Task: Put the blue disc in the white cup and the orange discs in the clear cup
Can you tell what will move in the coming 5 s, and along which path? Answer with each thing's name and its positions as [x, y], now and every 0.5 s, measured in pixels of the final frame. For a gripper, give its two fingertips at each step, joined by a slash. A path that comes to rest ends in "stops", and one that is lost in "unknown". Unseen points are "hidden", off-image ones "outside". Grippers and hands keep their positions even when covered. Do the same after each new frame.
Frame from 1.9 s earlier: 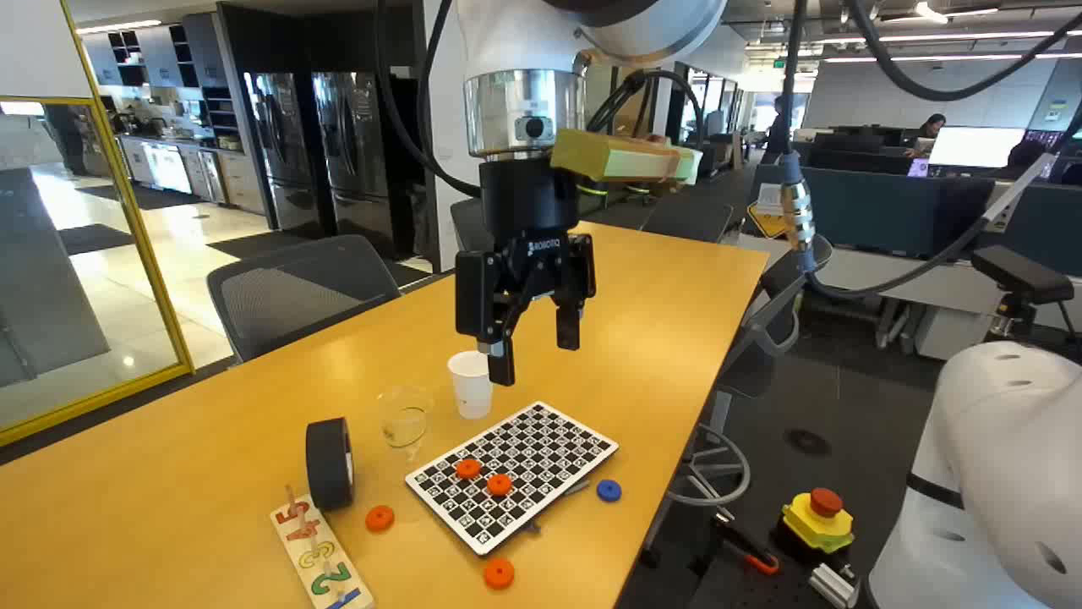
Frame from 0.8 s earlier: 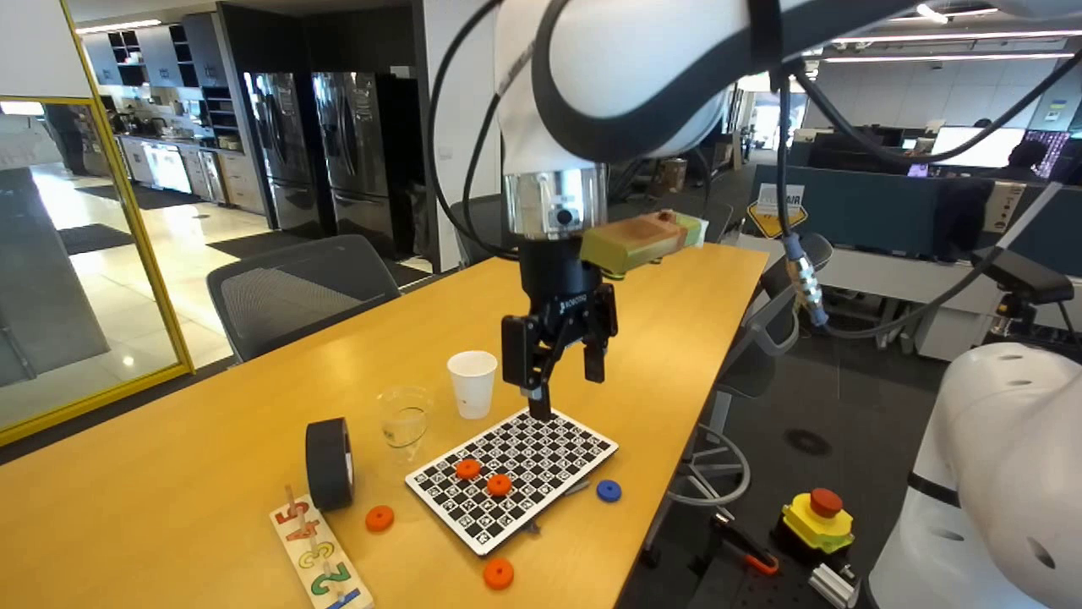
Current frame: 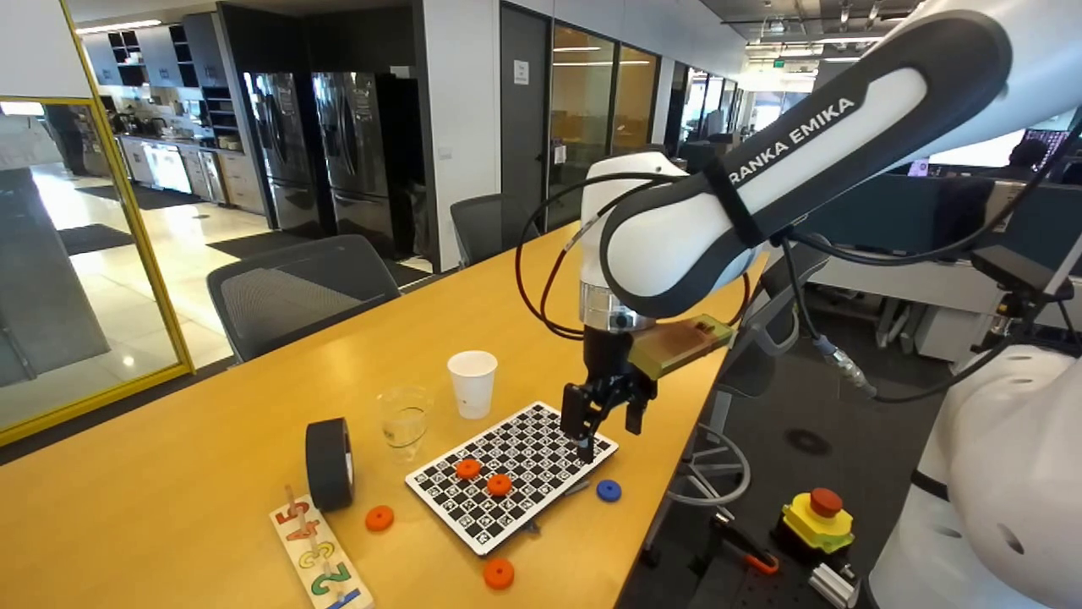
blue disc: [609, 491] [609, 491] [609, 491] [609, 491] [609, 491] [609, 491] [609, 491] [610, 489] [617, 483] [624, 477] [605, 450]
gripper: [632, 431]/[588, 459] [635, 444]/[593, 470] [641, 466]/[600, 492] [637, 477]/[595, 502] [630, 477]/[590, 503] [632, 472]/[593, 498] [629, 473]/[590, 498] [629, 475]/[590, 500] [617, 483]/[597, 494] [624, 485]/[605, 495] [631, 431]/[613, 440]

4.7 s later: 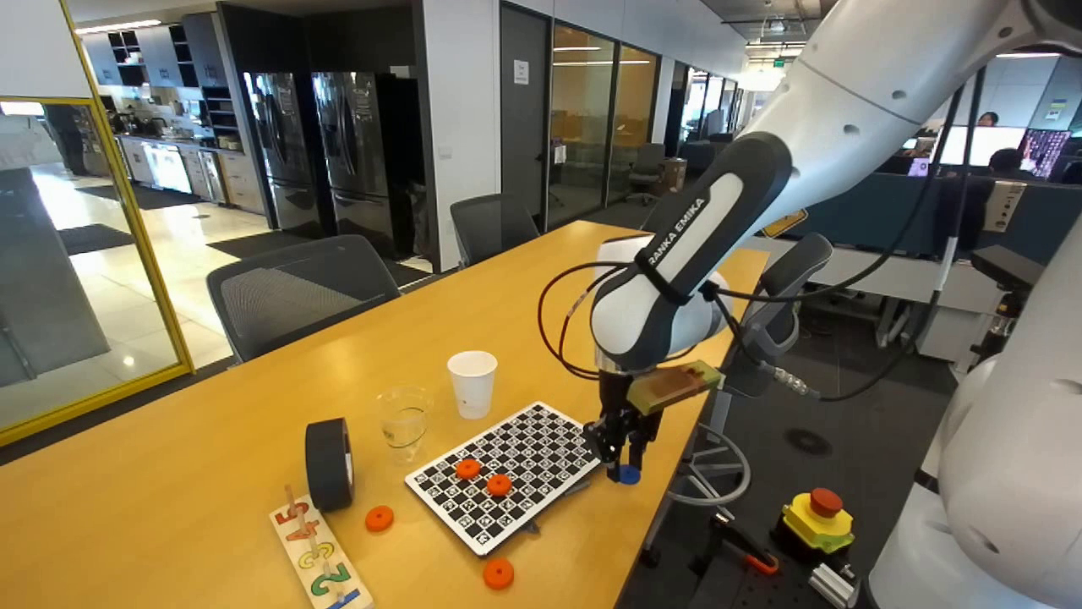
blue disc: [627, 474] [585, 429] [543, 384] [502, 342] [483, 348] hidden hidden hidden hidden hidden hidden
gripper: [634, 470]/[615, 479] [612, 395]/[594, 403] [556, 348]/[538, 353] [508, 340]/[491, 345] [489, 346]/[473, 350] [484, 349]/[467, 354] [494, 346]/[460, 356] [508, 368]/[476, 384] [527, 413]/[499, 438] [530, 437]/[502, 467] [526, 441]/[499, 473]

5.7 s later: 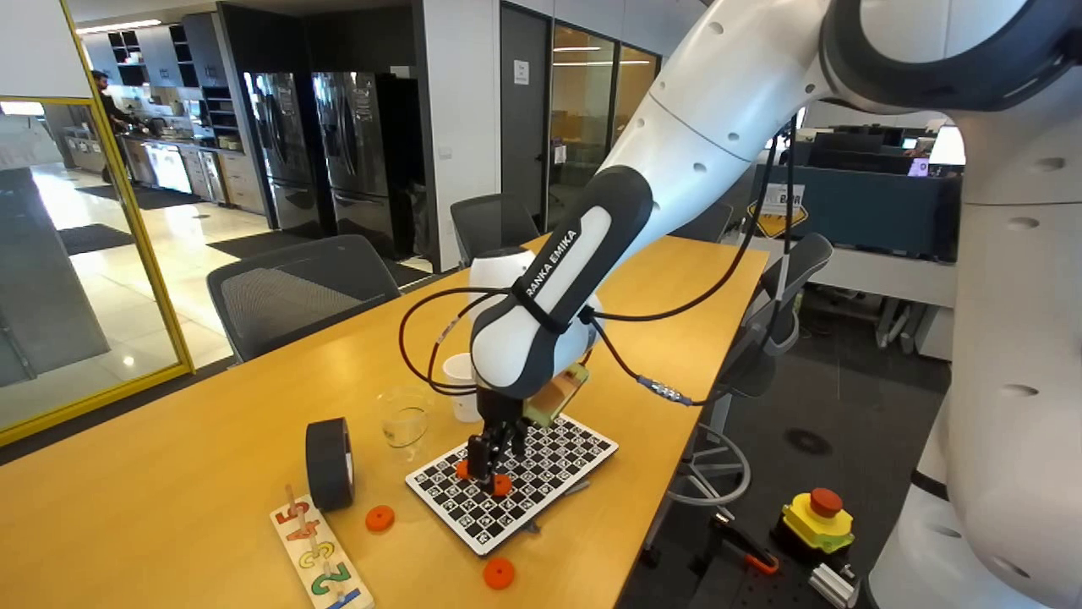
orange disc: [499, 485] [499, 485] [499, 485] [499, 483] [498, 470] [488, 440] [470, 417] [439, 406] [418, 403] [403, 401] [398, 402]
gripper: [516, 455]/[489, 490] [517, 458]/[490, 493] [519, 463]/[491, 498] [516, 470]/[494, 499] [508, 474]/[495, 490] [503, 453]/[490, 469] [475, 402]/[463, 416] [446, 399]/[433, 412] [424, 400]/[412, 413] [410, 398]/[398, 411] [405, 397]/[393, 410]

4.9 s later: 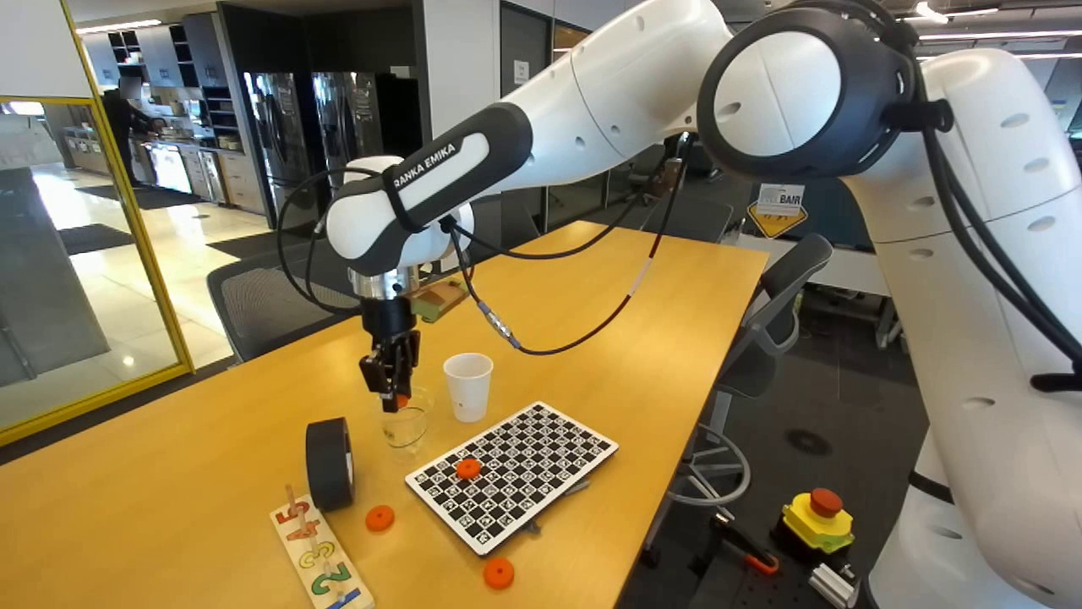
orange disc: [397, 399] [402, 417] [408, 435] [412, 452] stops
gripper: [405, 398]/[394, 410] [413, 385]/[389, 409] [429, 388]/[395, 413] [460, 405]/[422, 433] [484, 424]/[445, 452] [489, 431]/[450, 458] [491, 445]/[451, 472] [492, 451]/[453, 478] [490, 452]/[450, 480] [485, 456]/[452, 480] [476, 460]/[457, 472]

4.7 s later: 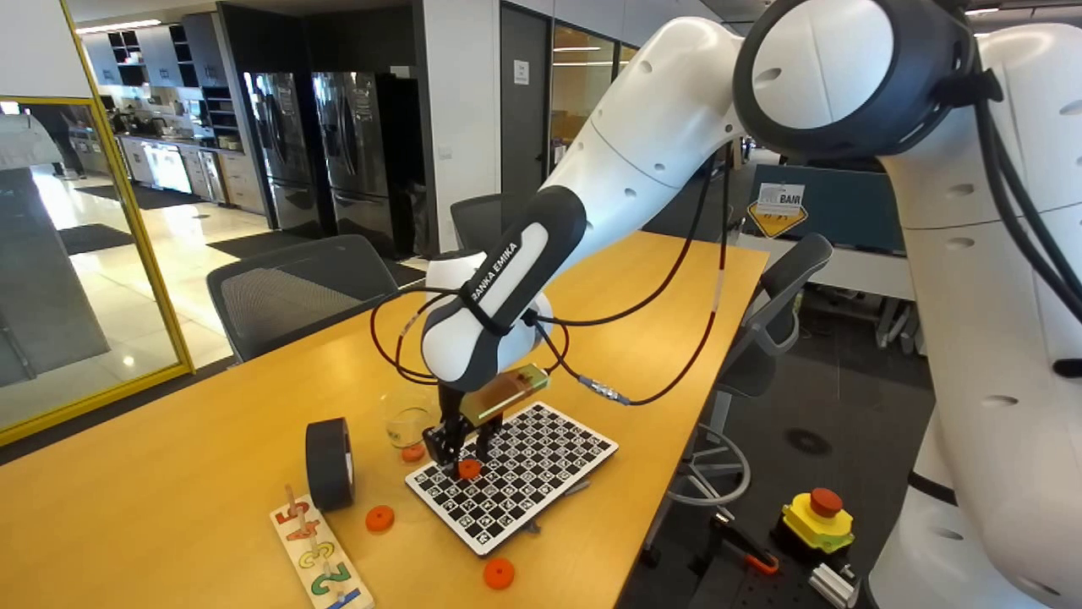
orange disc: [468, 469] [464, 451] [460, 434] [454, 414] [429, 396] [415, 400] [409, 429] [409, 455] stops
gripper: [481, 458]/[455, 477] [476, 459]/[457, 471] [467, 429]/[447, 441] [463, 407]/[443, 420] [436, 388]/[416, 401] [419, 387]/[400, 400] [423, 385]/[391, 410] [410, 390]/[383, 429] [406, 424]/[404, 472] [396, 456]/[413, 505] [391, 475]/[415, 519]

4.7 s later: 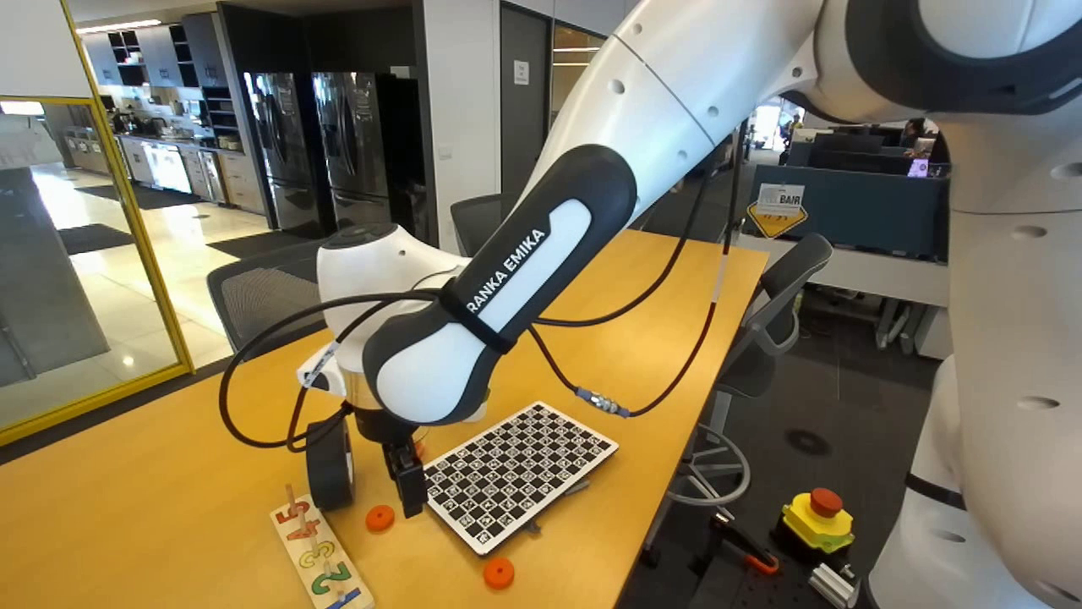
orange disc: [380, 518] [380, 518] [380, 518] [380, 518] [380, 518] [380, 518] [380, 518] [380, 514] [378, 505] [376, 496] [376, 467]
gripper: [393, 463]/[413, 510] [386, 479]/[411, 522] [372, 482]/[396, 523] [372, 483]/[395, 523] [375, 488]/[396, 526] [375, 492]/[394, 530] [377, 493]/[394, 530] [378, 497]/[395, 532] [378, 502]/[385, 519] [379, 498]/[385, 515] [379, 458]/[382, 475]

